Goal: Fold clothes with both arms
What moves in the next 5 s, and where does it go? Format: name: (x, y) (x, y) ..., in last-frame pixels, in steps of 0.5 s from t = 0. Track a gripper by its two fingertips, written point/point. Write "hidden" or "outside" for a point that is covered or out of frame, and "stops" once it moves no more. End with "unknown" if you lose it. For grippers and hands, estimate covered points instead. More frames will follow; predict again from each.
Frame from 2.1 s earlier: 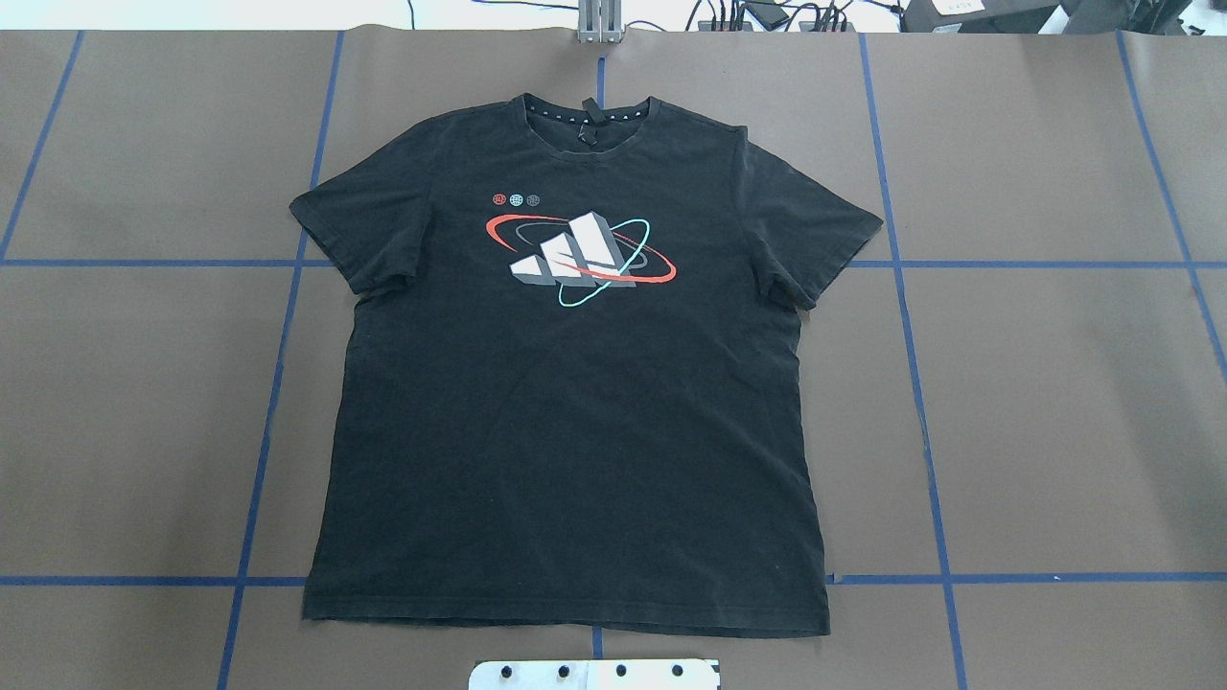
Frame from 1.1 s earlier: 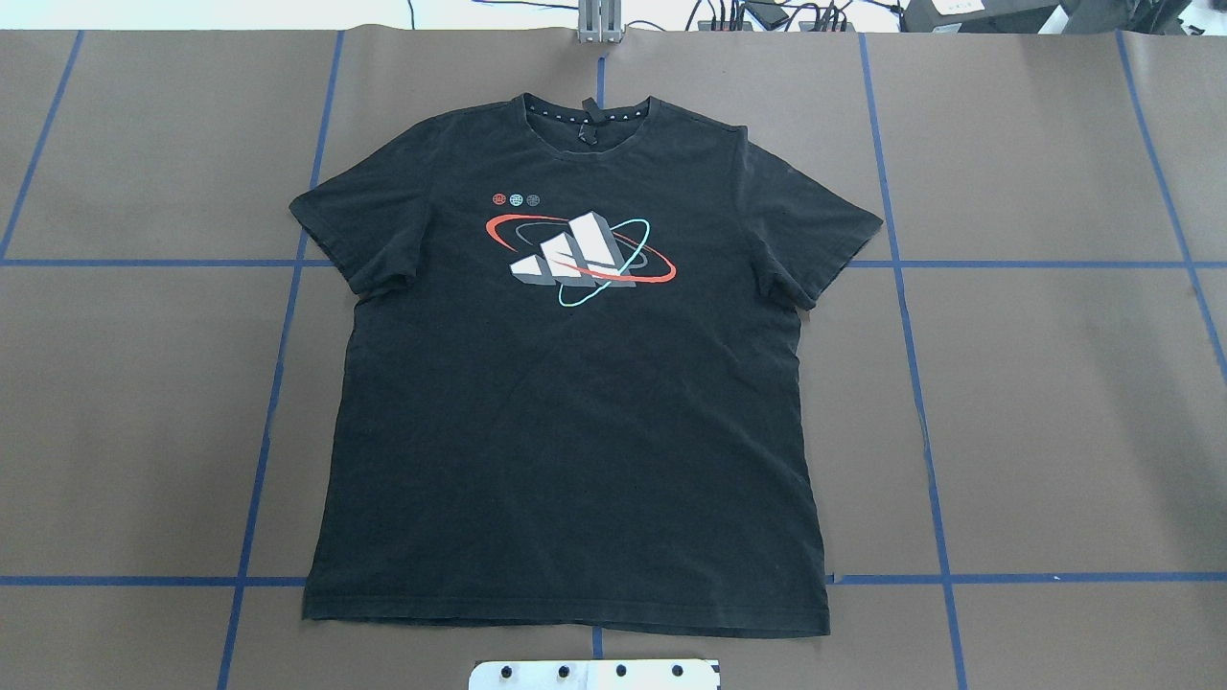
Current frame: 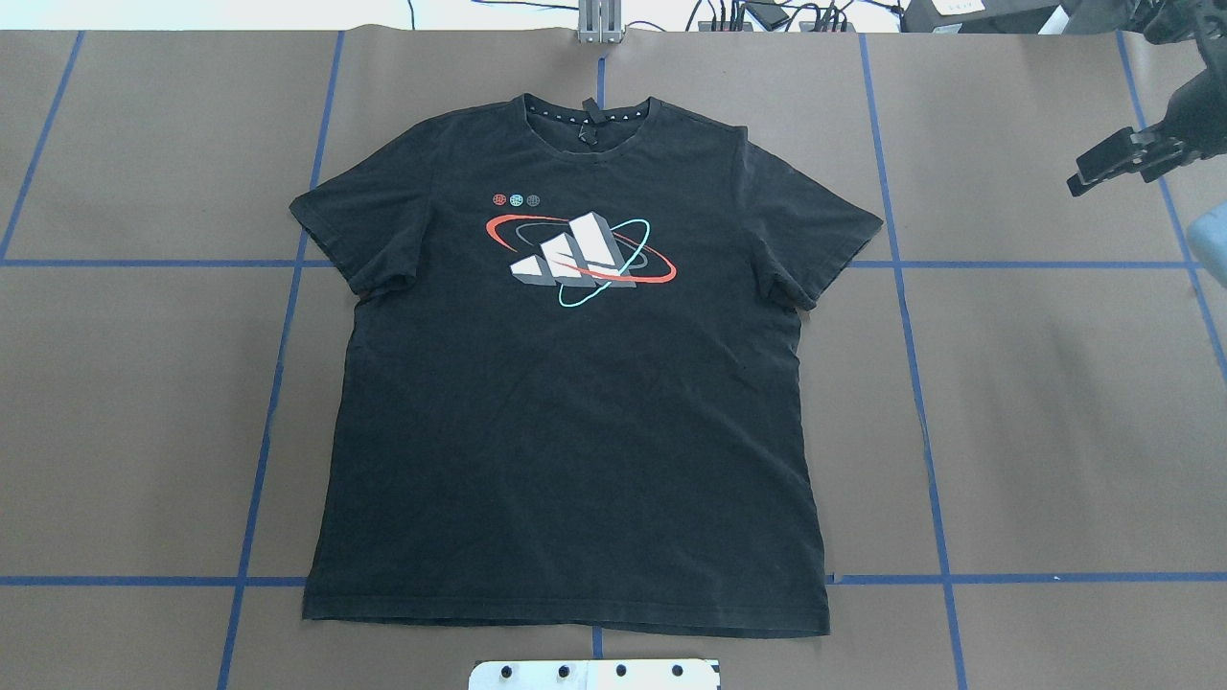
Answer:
robot's left gripper: outside outside/(12, 114) outside/(22, 110) stops
robot's right gripper: (1073, 189)/(1140, 176) (953, 176)/(1014, 167) (870, 179)/(927, 173) (850, 210)/(898, 205) (850, 221)/(890, 217) (855, 228)/(888, 224) (858, 229)/(886, 226) (860, 230)/(882, 227) (864, 226)/(865, 226) (859, 193)/(860, 193) (793, 168)/(794, 168)

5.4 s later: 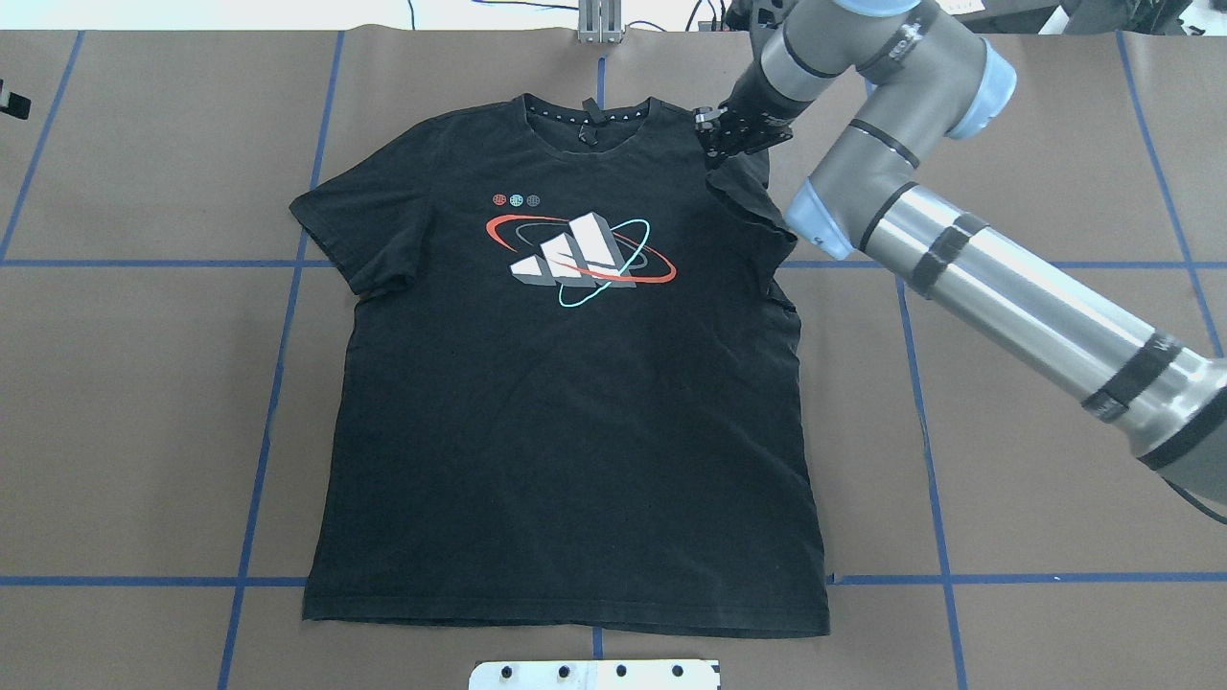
robot's left gripper: outside/(23, 111) outside/(22, 111) outside/(22, 110) outside/(60, 108) (125, 151)/(182, 148) (218, 163)/(272, 158) (264, 179)/(319, 177) (279, 189)/(328, 188) (285, 193)/(329, 193) stops
robot's right gripper: (709, 163)/(710, 163) (652, 153)/(653, 153) (644, 147)/(653, 147) (649, 99)/(708, 105) (715, 70)/(777, 84) (785, 101)/(848, 114) (793, 111)/(857, 124) stops

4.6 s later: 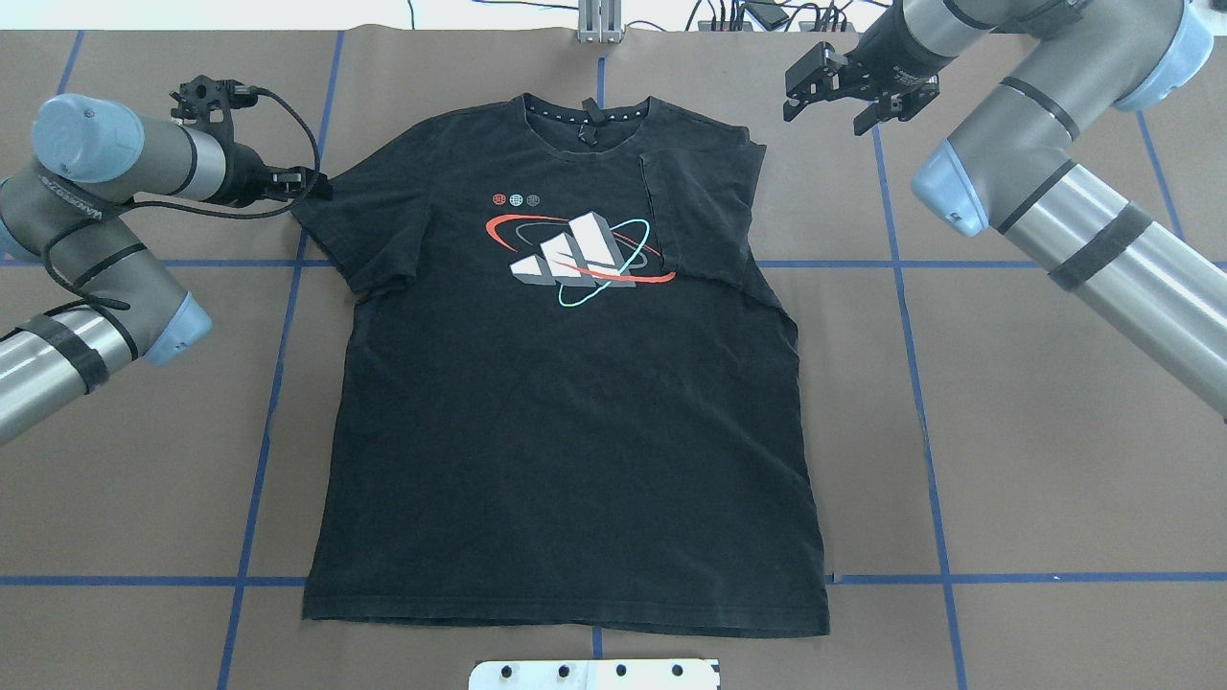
robot's left gripper: (287, 196)/(329, 195) (289, 198)/(331, 197) (292, 199)/(330, 199) (303, 200)/(322, 199) (313, 197)/(314, 197) (342, 189)/(343, 188) (437, 187)/(438, 187) (513, 161)/(513, 161) (529, 150)/(530, 149) (516, 157)/(548, 133) (454, 200)/(506, 161)
robot's right gripper: (787, 116)/(851, 129) (787, 117)/(851, 129) (787, 117)/(851, 130) (787, 117)/(851, 130) (787, 117)/(852, 130) (788, 118)/(853, 131) (790, 119)/(854, 132) (791, 122)/(856, 134) (795, 124)/(859, 137) (796, 127)/(859, 140) (834, 162)/(897, 181)

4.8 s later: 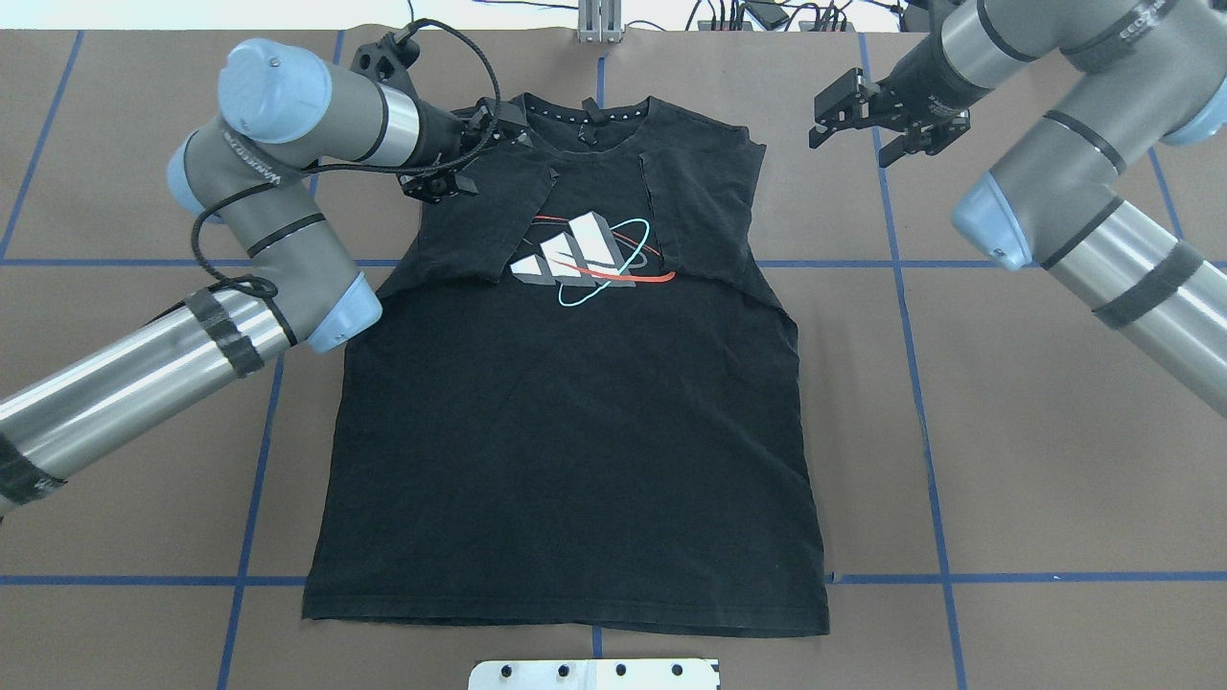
robot's left gripper: (476, 187)/(527, 148) (384, 235)/(442, 200) (304, 273)/(366, 246) (287, 278)/(350, 253) (284, 276)/(348, 252) (284, 276)/(348, 251) (282, 272)/(346, 247) (281, 274)/(344, 249) (281, 274)/(344, 249) (263, 295)/(327, 271) (225, 409)/(282, 389)
robot's right gripper: (812, 144)/(876, 161) (875, 229)/(942, 249) (831, 393)/(905, 409) (795, 535)/(871, 542) (796, 603)/(869, 604) (797, 617)/(857, 618) (800, 626)/(846, 626) (797, 628)/(834, 628) (815, 626)/(817, 626) (804, 621)/(806, 621) (793, 614)/(795, 614)

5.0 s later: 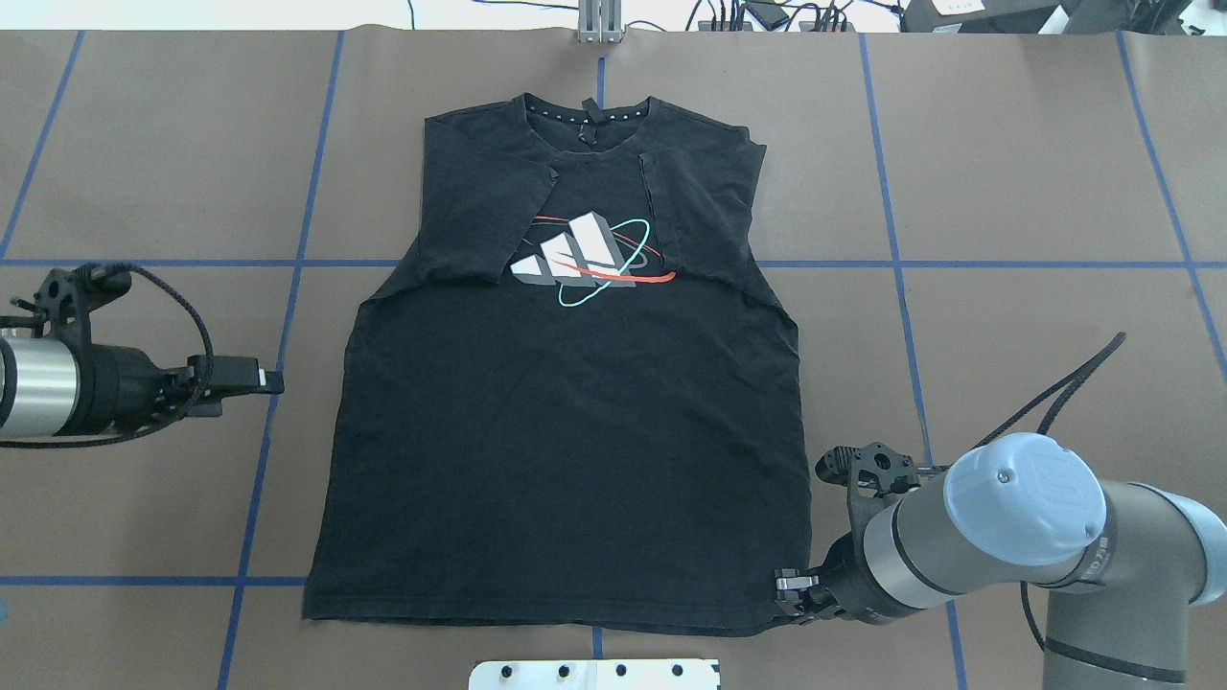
black printed T-shirt: (573, 380) (571, 378) (571, 378) (571, 378) (571, 378) (571, 378) (571, 378) (571, 378) (572, 378) (578, 389) (589, 415)
robot's left gripper: (225, 405)/(283, 384) (263, 536)/(321, 510) (283, 589)/(342, 562) (288, 596)/(345, 571) (292, 605)/(348, 581) (307, 609)/(363, 585) (315, 606)/(361, 587) (324, 604)/(356, 590) (339, 598)/(340, 598) (343, 597)/(344, 597) (329, 623)/(330, 622)
robot's right gripper: (793, 614)/(795, 614) (780, 606)/(782, 606) (777, 603)/(779, 604) (776, 603)/(778, 604) (775, 602)/(777, 603) (776, 603)/(778, 603) (777, 604)/(779, 604) (776, 605)/(779, 605) (776, 605)/(779, 605) (779, 611)/(781, 611) (814, 645)/(817, 645)

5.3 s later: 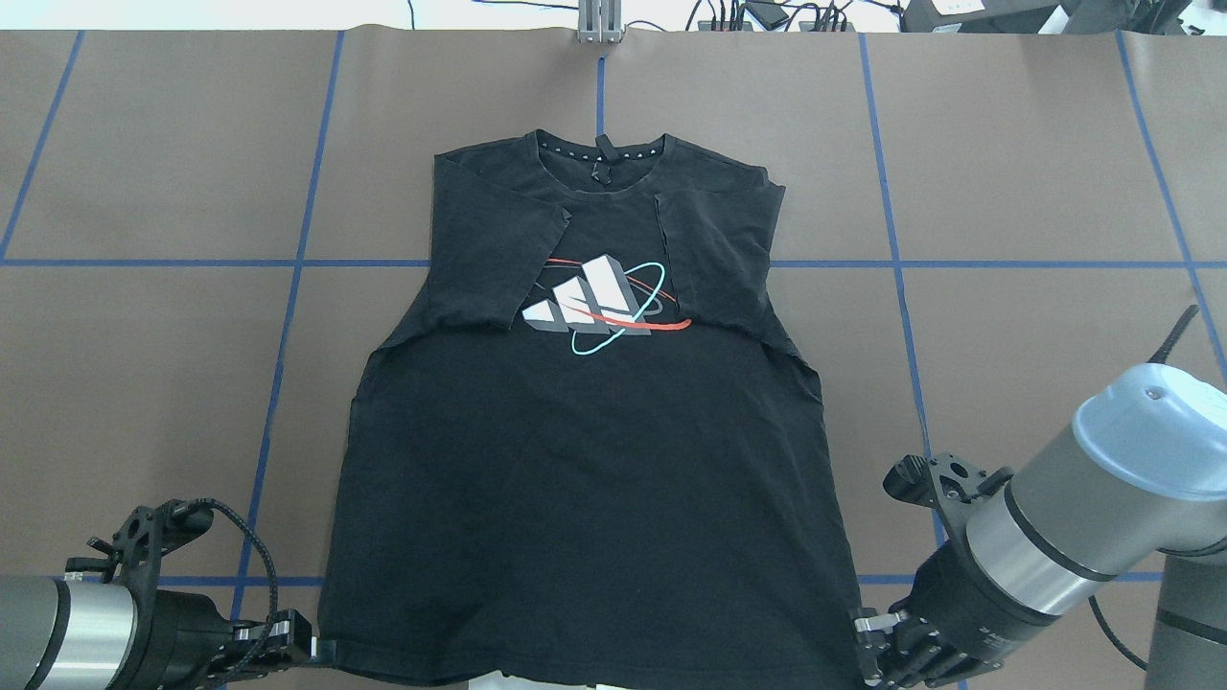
black printed T-shirt: (594, 429) (604, 453) (610, 415) (605, 355) (605, 328) (610, 316) (610, 311) (612, 297) (612, 288) stops
robot's left gripper: (331, 653)/(332, 652) (315, 688)/(316, 688) (350, 566)/(351, 565) (321, 393)/(322, 392) (338, 297)/(339, 296) (380, 268)/(381, 267) (392, 240)/(393, 239) (376, 208)/(377, 207) (376, 200)/(378, 199) (373, 193)/(374, 192) (391, 181)/(392, 180)
robot's right gripper: (856, 688)/(859, 688) outside (898, 564)/(901, 565) (907, 411)/(909, 412) (891, 295)/(893, 296) (857, 242)/(859, 243) (844, 217)/(846, 218) (852, 179)/(854, 180) (846, 163)/(848, 164) (853, 166)/(855, 167) (840, 155)/(842, 156)

